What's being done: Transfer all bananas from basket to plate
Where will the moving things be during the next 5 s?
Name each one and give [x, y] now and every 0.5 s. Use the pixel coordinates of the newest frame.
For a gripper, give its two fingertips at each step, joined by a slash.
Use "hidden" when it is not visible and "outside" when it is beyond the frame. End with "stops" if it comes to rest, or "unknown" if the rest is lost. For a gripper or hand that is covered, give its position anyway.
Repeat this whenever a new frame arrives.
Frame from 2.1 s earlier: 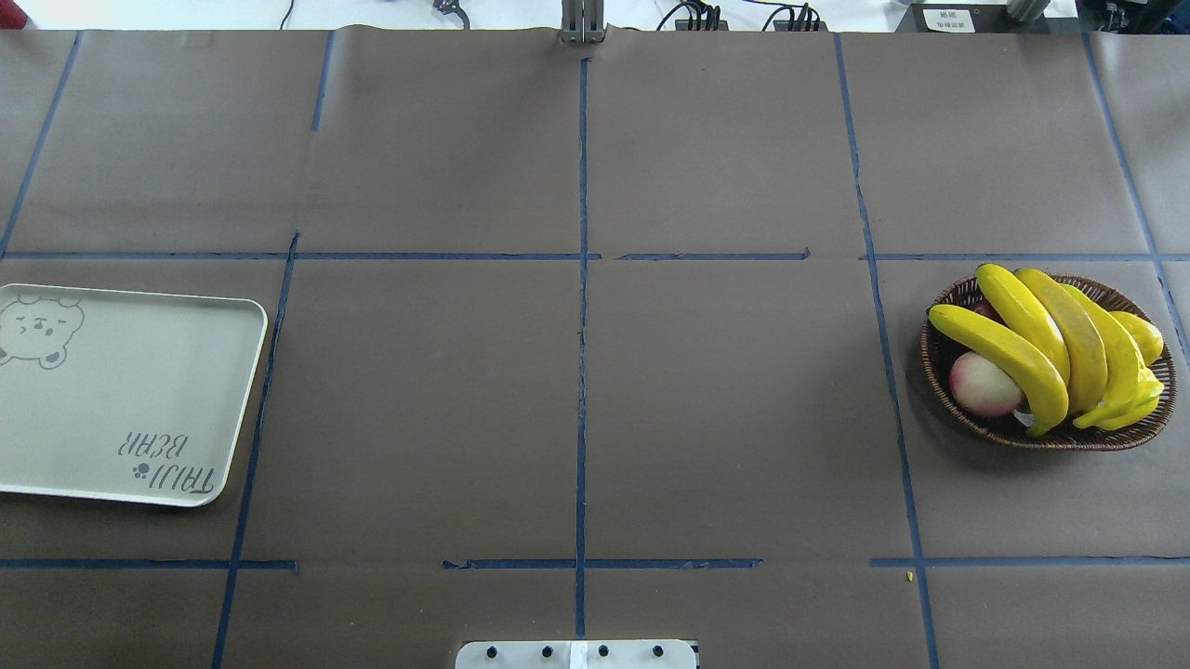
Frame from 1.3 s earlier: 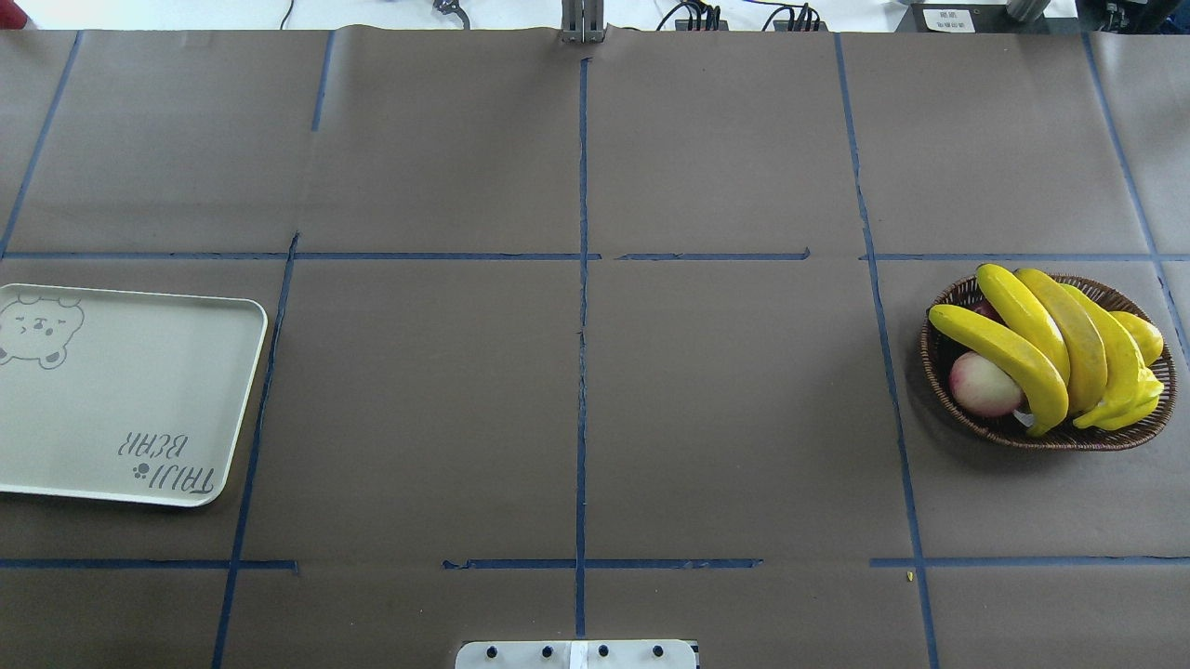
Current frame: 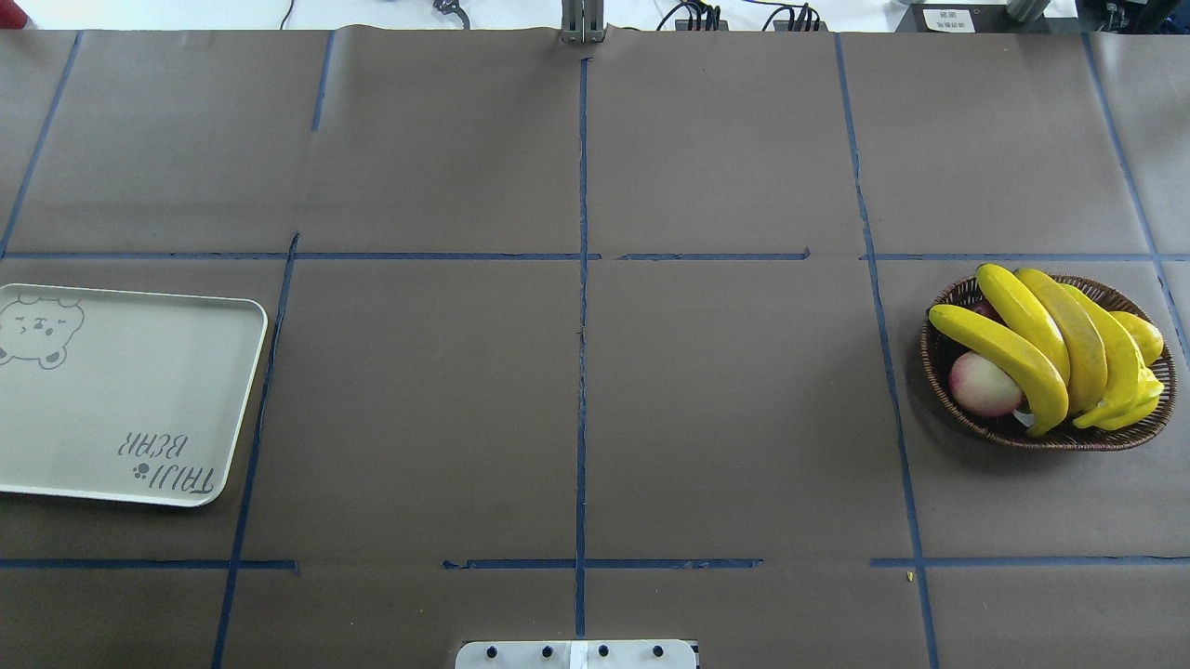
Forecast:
yellow banana: [1010, 361] [1010, 361] [1010, 361] [1010, 361] [1010, 361] [1010, 361] [1010, 361] [1010, 361] [1009, 360] [1011, 346] [992, 299]
robot's right gripper: outside outside [1116, 230]/[1180, 219] [1025, 307]/[1084, 283] [996, 358]/[1043, 331] [998, 368]/[1039, 342] [1005, 374]/[1043, 348] [1008, 375]/[1043, 352] [1011, 374]/[1037, 356] [1015, 365]/[1034, 352] [1012, 305]/[1033, 299]

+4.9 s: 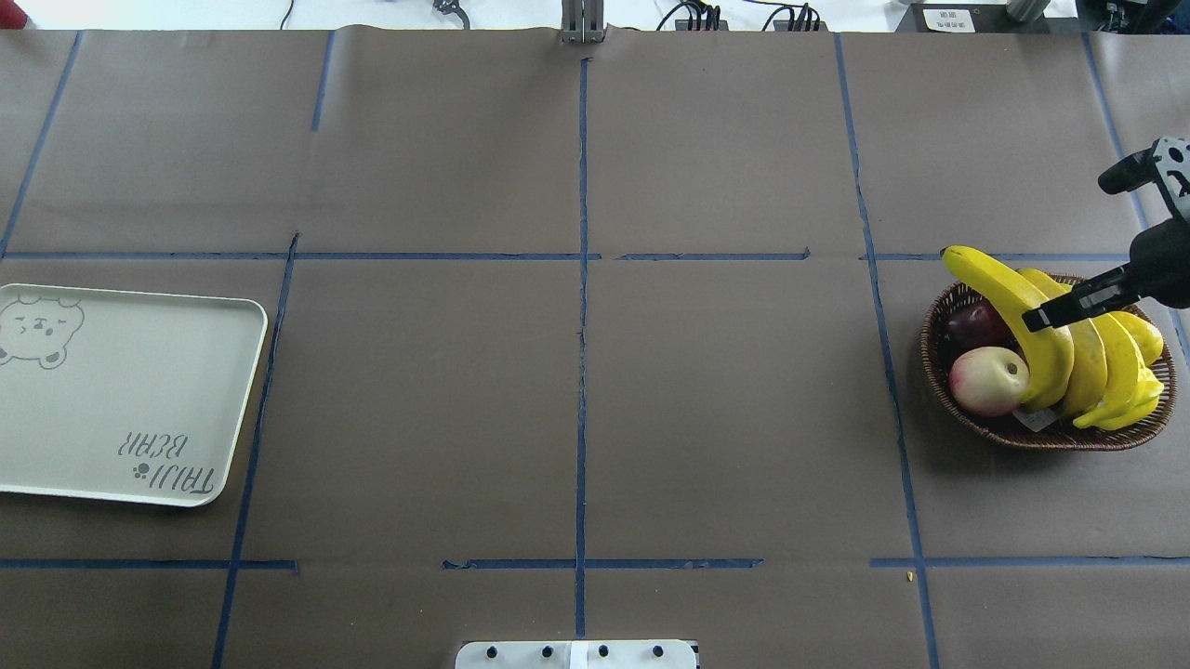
yellow banana: [1019, 318] [894, 231] [767, 229] [658, 277] [627, 302] [597, 328] [588, 338] [588, 340] [584, 336] [560, 323] [501, 314]
robot's left gripper: outside outside [78, 230]/[135, 200] [268, 220]/[316, 163] [479, 263]/[527, 199] [545, 321]/[594, 263] [562, 332]/[609, 278] [581, 321]/[619, 278] [594, 307]/[613, 286] [586, 291]/[603, 272] [508, 273]/[526, 255]
robot's right gripper: [1023, 323]/[1044, 314] [899, 221]/[923, 224] [744, 223]/[766, 233] [653, 290]/[674, 299] [596, 334]/[617, 341] [588, 343]/[610, 350] [588, 347]/[610, 353] [588, 348]/[610, 354] [588, 347]/[610, 353] [577, 337]/[634, 355] [590, 304]/[649, 326]

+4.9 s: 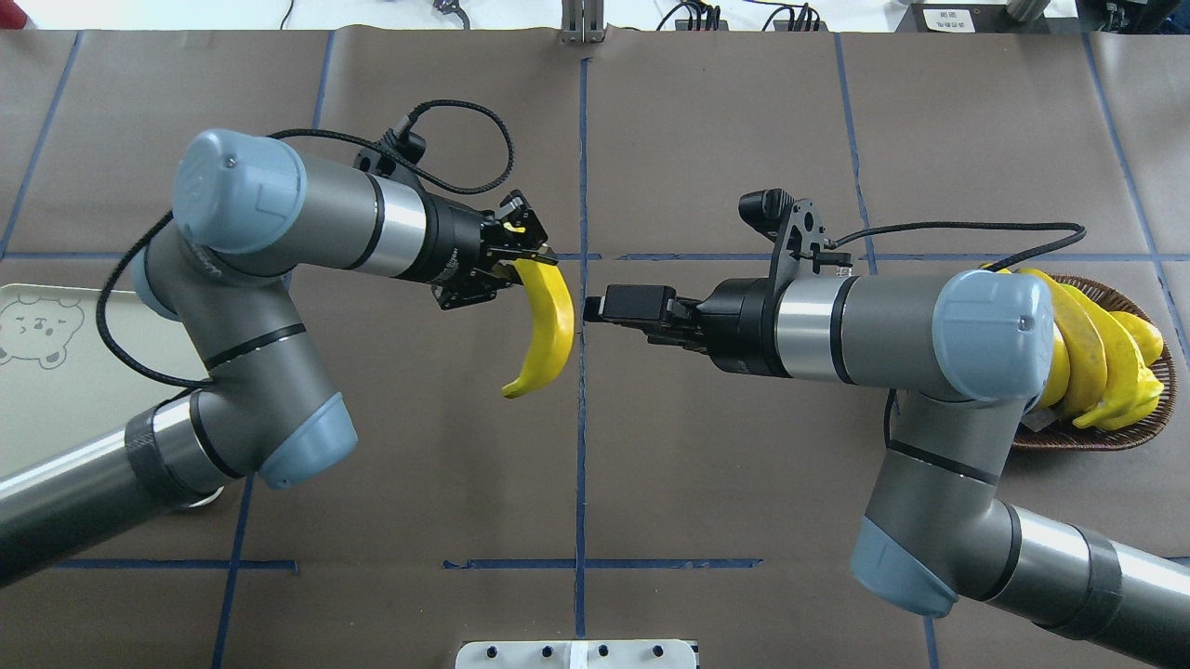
yellow banana: [541, 312] [352, 320] [162, 328] [11, 333] [10, 330] [30, 353] stops
robot's left gripper: [539, 277]/[556, 259] [331, 298]/[352, 285] [113, 340]/[138, 334] [4, 318]/[30, 317] [0, 317]/[26, 315] outside/[31, 319] outside/[48, 319] outside/[65, 319] stops
robot's right gripper: [586, 312]/[645, 333] [612, 288]/[670, 312] [658, 267]/[715, 295] [710, 229]/[769, 260] [717, 227]/[775, 258] [730, 236]/[789, 265] [834, 247]/[892, 262] [983, 280]/[1039, 280] [1048, 321]/[1104, 308] [1059, 341]/[1099, 325] [1068, 351]/[1106, 335]

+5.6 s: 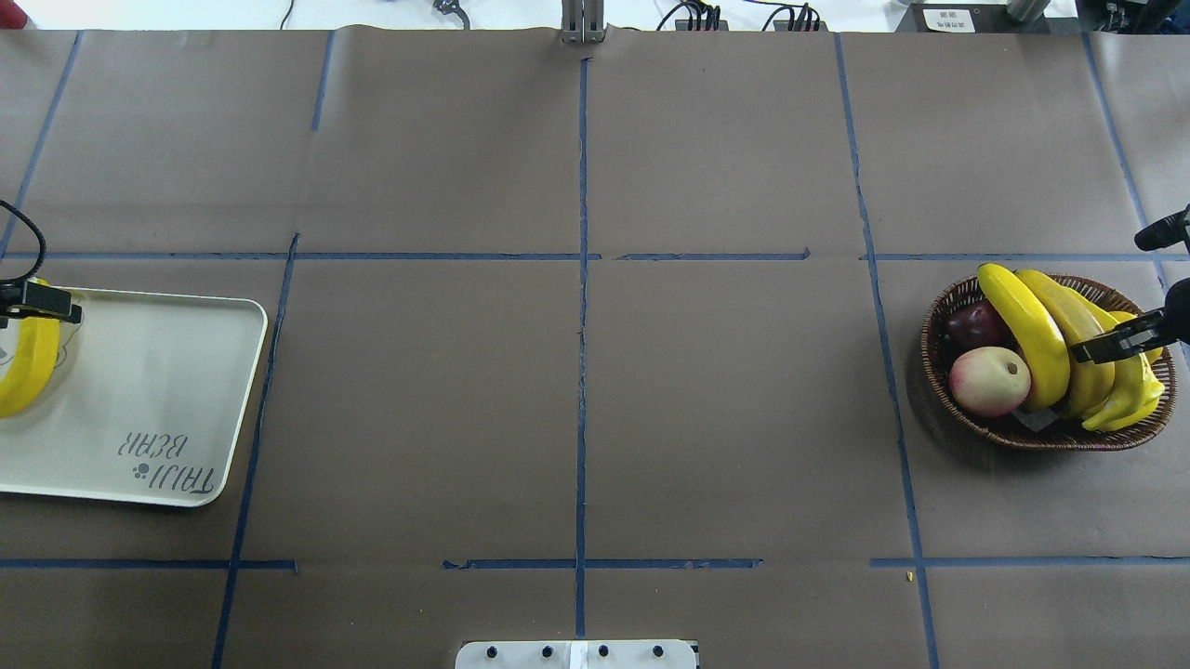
darker yellow banana: [1078, 340] [1078, 340] [1082, 340] [1082, 340] [1082, 340] [1085, 336] [1106, 310] [1098, 256] [939, 194] [753, 201] [616, 258]
robot's left gripper: [4, 319]/[73, 315] [8, 315]/[77, 311] [9, 315]/[77, 310] [9, 315]/[77, 309] [9, 315]/[78, 309] [10, 314]/[78, 309] [10, 314]/[78, 309] [19, 308]/[87, 301] [129, 274]/[190, 255] [310, 272]/[365, 243] [439, 269]/[486, 216]
robot's right gripper: [1075, 355]/[1106, 341] [1075, 355]/[1104, 342] [1079, 353]/[1106, 342] [1078, 354]/[1109, 341] [1076, 354]/[1107, 341] [1075, 353]/[1102, 342] [1093, 329]/[1118, 318] [1130, 268]/[1153, 262] [935, 195]/[960, 201] [729, 203]/[757, 210] [597, 276]/[626, 284]

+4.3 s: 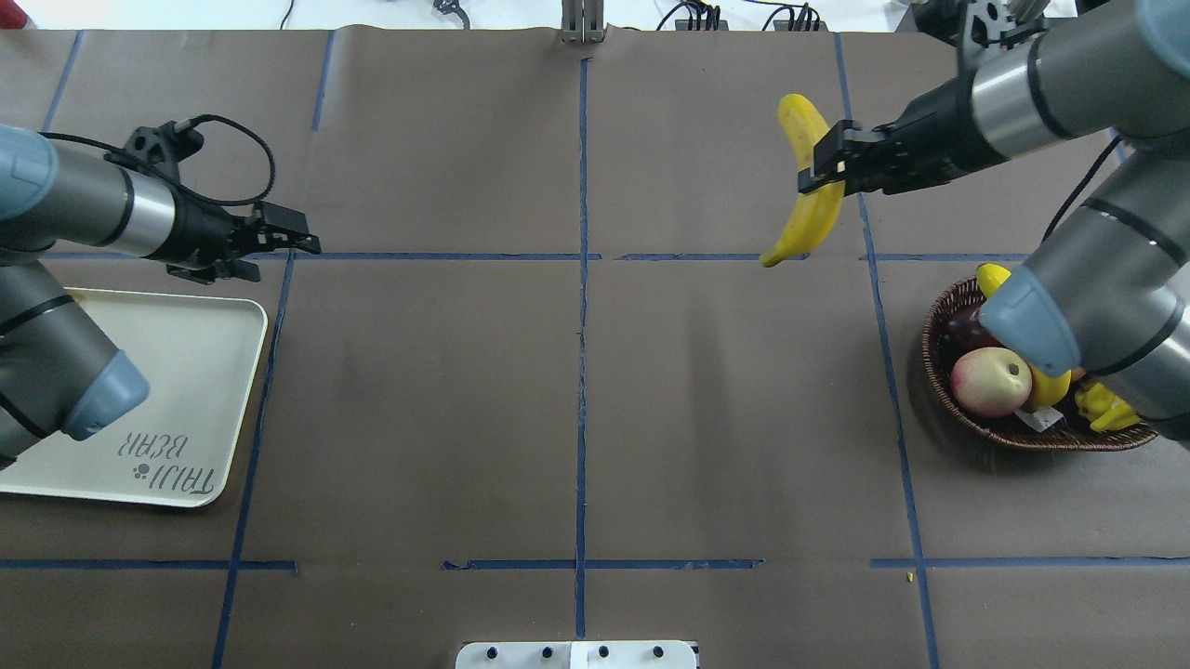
darker yellow banana: [809, 180] [643, 243] [596, 281] [571, 310] [569, 314] [567, 316] [545, 316] [385, 300] [231, 304] [84, 332] [79, 358]
robot's left gripper: [254, 271]/[310, 246] [400, 271]/[449, 226] [501, 264]/[548, 205] [547, 281]/[594, 224] [558, 294]/[604, 242] [579, 288]/[600, 263] [567, 274]/[584, 254] [451, 258]/[467, 241] [193, 271]/[211, 261] [64, 308]/[86, 302] [42, 324]/[84, 314]
robot's right gripper: [799, 187]/[826, 194] [625, 252]/[654, 259] [570, 309]/[600, 314] [558, 322]/[588, 327] [559, 322]/[589, 328] [559, 324]/[589, 329] [546, 319]/[609, 330] [602, 281]/[672, 298] [747, 239]/[815, 251] [856, 265]/[923, 267] [903, 293]/[969, 287]

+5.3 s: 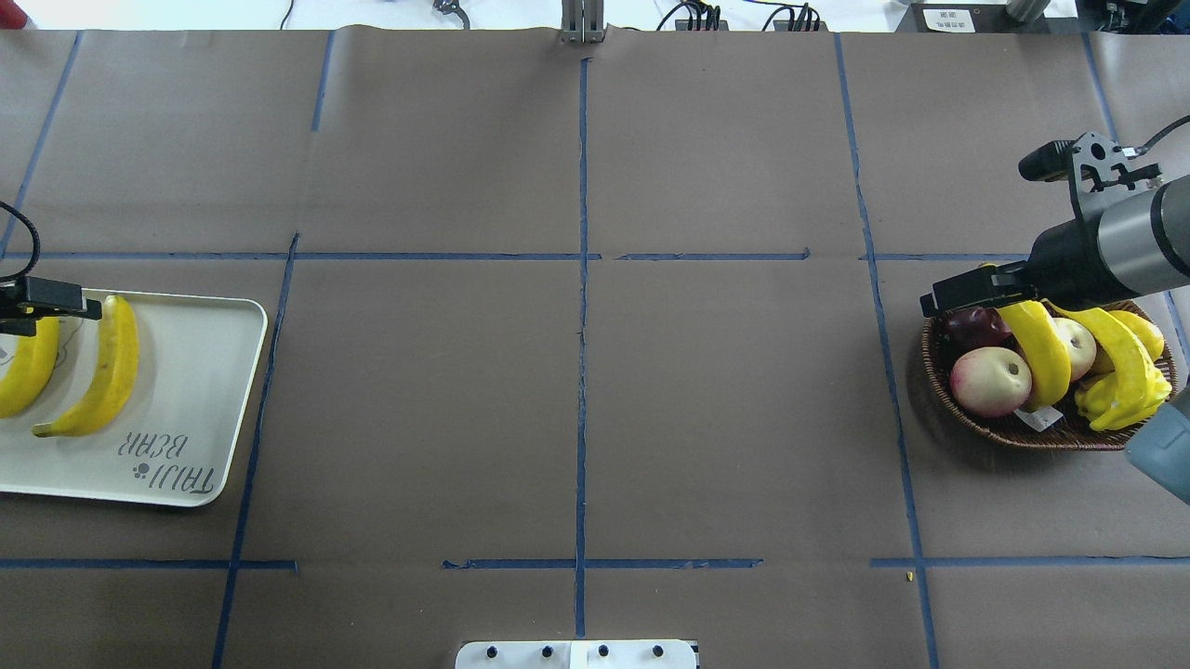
bright yellow banana: [1114, 353] [1114, 353] [1114, 353] [1114, 353] [1114, 353] [1109, 351] [1081, 316] [1027, 235] [973, 154] [805, 208] [624, 278]
robot's left gripper: [33, 325]/[95, 310] [56, 311]/[117, 297] [72, 303]/[132, 288] [107, 310]/[165, 292] [110, 311]/[168, 293] [111, 311]/[169, 293] [112, 311]/[170, 293] [117, 307]/[175, 289] [146, 294]/[202, 272] [269, 258]/[316, 214] [415, 253]/[457, 194]
robot's right gripper: [925, 308]/[990, 300] [1020, 343]/[1084, 324] [1121, 370]/[1180, 365] [1146, 372]/outside [1112, 365]/[1167, 366] [1105, 369]/[1148, 369] [1114, 363]/[1136, 362] [1175, 309]/outside [1004, 149]/[1021, 156] [746, 196]/[767, 205] [613, 288]/[636, 293]

